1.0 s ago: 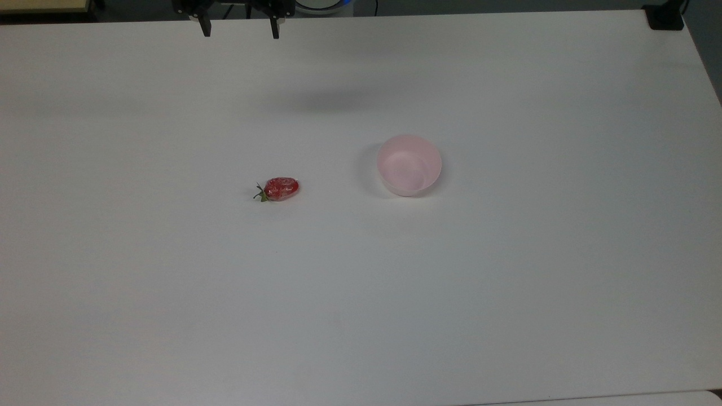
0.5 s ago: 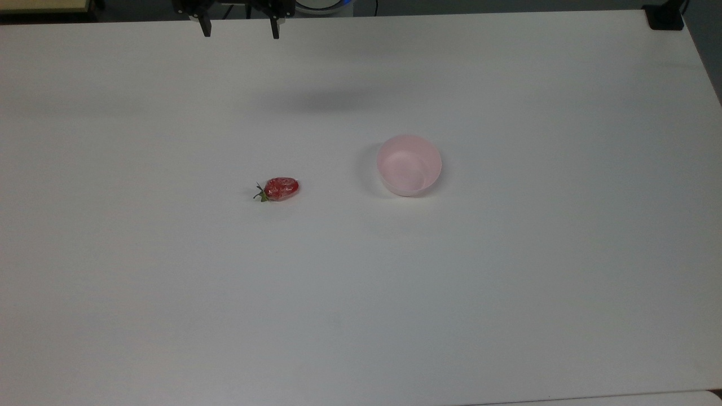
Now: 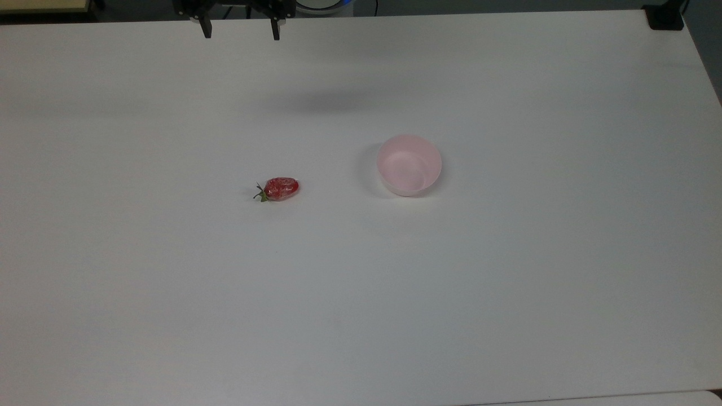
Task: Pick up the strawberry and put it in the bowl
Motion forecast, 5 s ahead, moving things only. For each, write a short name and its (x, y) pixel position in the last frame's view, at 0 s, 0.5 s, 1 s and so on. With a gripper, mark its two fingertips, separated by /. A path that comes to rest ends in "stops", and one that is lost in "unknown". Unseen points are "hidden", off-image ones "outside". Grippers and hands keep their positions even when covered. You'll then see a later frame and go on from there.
red strawberry: (279, 189) (279, 189) (279, 189) (279, 189) (279, 189) (282, 195) (281, 197) (298, 177) (389, 156) (402, 159) (391, 165)
gripper: (213, 36)/(274, 38) (215, 81)/(275, 81) (210, 170)/(265, 170) (242, 182)/(287, 198) (268, 182)/(305, 209) (275, 196)/(300, 213) (278, 200)/(294, 211) (288, 183)/(307, 193) (398, 154)/(420, 158) (390, 158)/(430, 166) (328, 127)/(382, 135)

